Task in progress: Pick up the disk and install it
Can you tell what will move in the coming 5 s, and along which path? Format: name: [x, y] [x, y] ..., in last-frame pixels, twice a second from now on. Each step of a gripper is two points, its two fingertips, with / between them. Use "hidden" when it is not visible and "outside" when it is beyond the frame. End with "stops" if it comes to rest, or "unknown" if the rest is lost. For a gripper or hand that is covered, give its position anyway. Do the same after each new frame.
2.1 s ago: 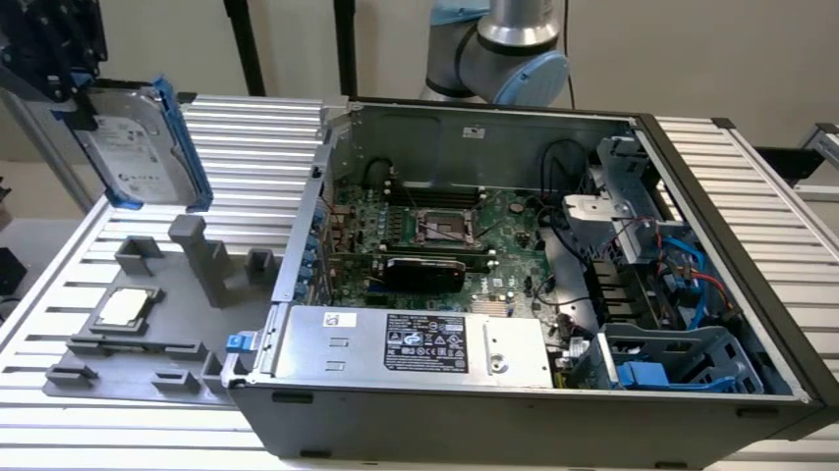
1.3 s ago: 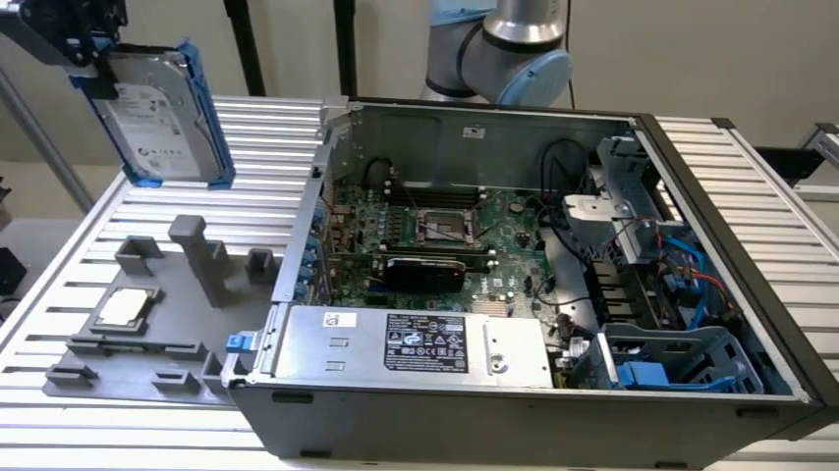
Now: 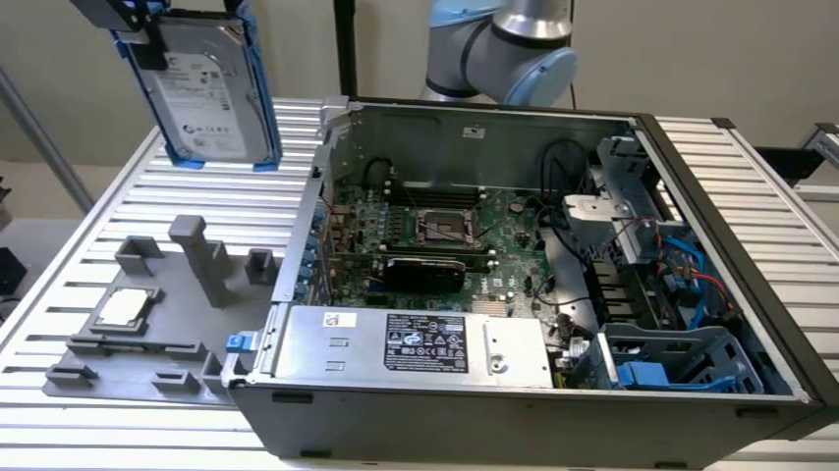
hard disk in blue caddy: [204, 92] [227, 91] [250, 91] [274, 91] [299, 94] [325, 99] [351, 105] [378, 111] [405, 117] [432, 123] [464, 131]
gripper: [158, 62]/[158, 62] [182, 59]/[182, 59] [207, 58]/[207, 58] [232, 59]/[232, 59] [259, 63]/[259, 63] [285, 67]/[285, 67] [312, 73]/[312, 73] [339, 80]/[339, 80] [367, 86]/[367, 86] [396, 93]/[396, 93] [426, 101]/[426, 101]

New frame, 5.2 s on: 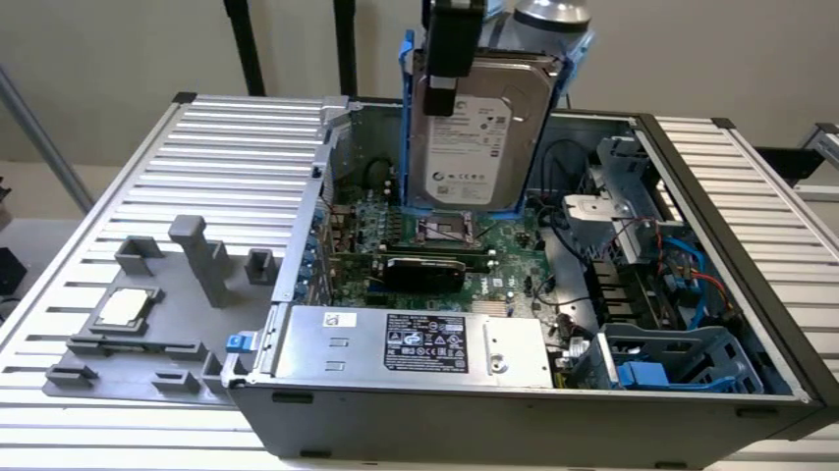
hard disk in blue caddy: [477, 135] [504, 145] [531, 156] [557, 167] [579, 182] [601, 196] [623, 210] [649, 229] [671, 245] [696, 259] [722, 271]
gripper: [437, 104]/[437, 104] [467, 113]/[467, 113] [492, 123]/[492, 123] [514, 135]/[514, 135] [537, 149]/[537, 149] [560, 163]/[560, 163] [585, 179]/[585, 179] [611, 196]/[611, 196] [638, 214]/[638, 214] [669, 230]/[669, 230] [702, 237]/[702, 237]

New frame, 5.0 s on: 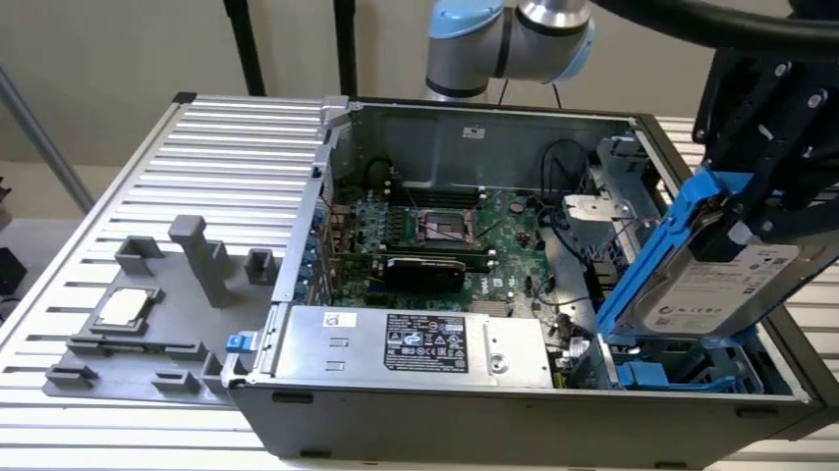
hard disk in blue caddy: [722, 271] [740, 277] [750, 280] [750, 280] [748, 281] [746, 282] [743, 283] [741, 284] [736, 286] [731, 289] [725, 291]
gripper: [702, 237]/[702, 237] [731, 244]/[731, 244] [737, 246]/[737, 246] [737, 247]/[737, 247] [737, 247]/[737, 247] [737, 247]/[737, 247] [736, 247]/[736, 247] [729, 249]/[729, 249] [722, 255]/[722, 255] [716, 258]/[716, 258] [712, 260]/[712, 260]

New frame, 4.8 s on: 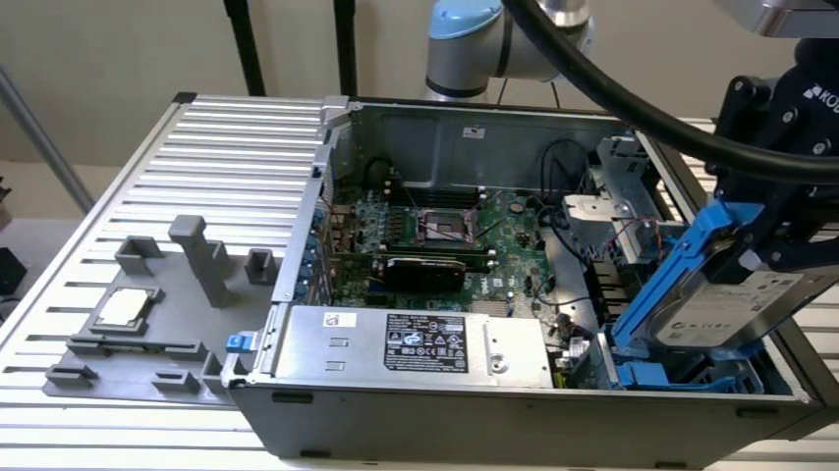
hard disk in blue caddy: [728, 290] [723, 292] [719, 294] [715, 295] [712, 298] [708, 300] [705, 303] [701, 307] [698, 310] [695, 312] [693, 315]
gripper: [713, 260]/[713, 260] [710, 261]/[710, 261] [707, 263]/[707, 263] [703, 266]/[703, 266] [699, 269]/[699, 269] [694, 271]/[694, 271] [689, 275]/[689, 275] [684, 278]/[684, 278] [679, 283]/[679, 283] stops

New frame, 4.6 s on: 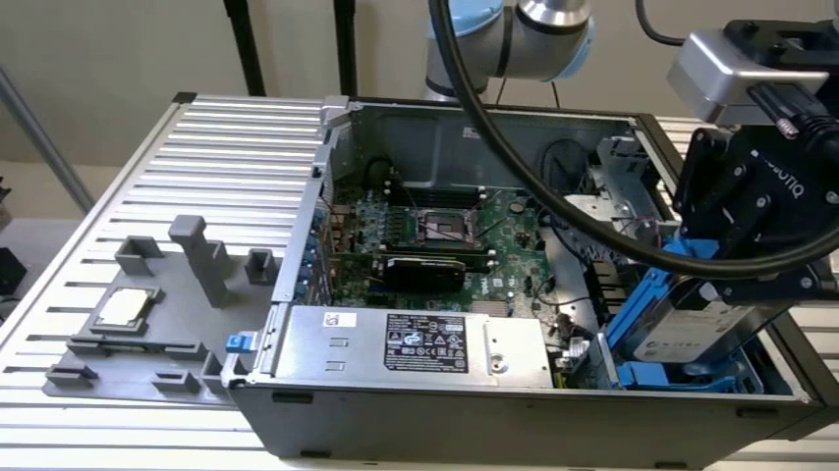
hard disk in blue caddy: [695, 313] [692, 316] [690, 319] [687, 322] [684, 325] [682, 328] [679, 331] [673, 338] [663, 348] [651, 364] [646, 370]
gripper: [679, 287]/[679, 287] [679, 290]/[679, 290] [676, 293]/[676, 293] [673, 297]/[673, 297] [670, 300]/[670, 300] [666, 303]/[666, 303] [663, 307]/[663, 307] [660, 311]/[660, 311] [645, 261]/[691, 357] stops

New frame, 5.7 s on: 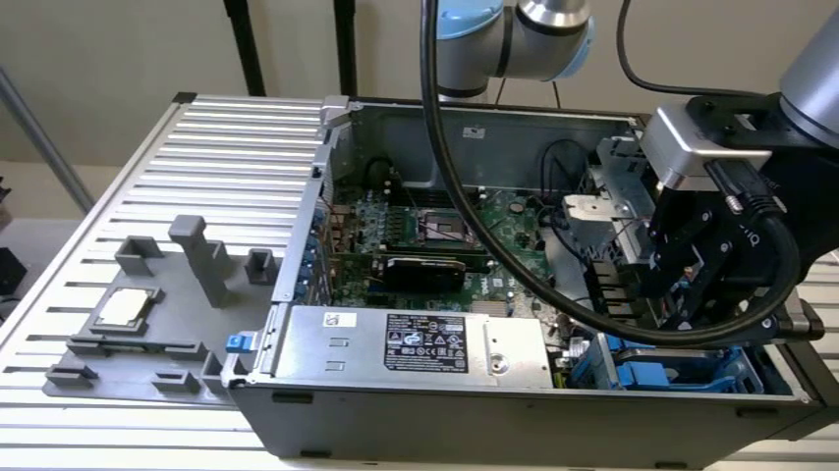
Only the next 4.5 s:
gripper: [645, 262]/[690, 357] [645, 262]/[690, 357] [658, 259]/[707, 355] [696, 304]/[696, 304] [715, 298]/[715, 298] [726, 297]/[726, 297] [729, 298]/[729, 298] [728, 301]/[728, 301] [723, 290]/[744, 322] [715, 267]/[774, 362]

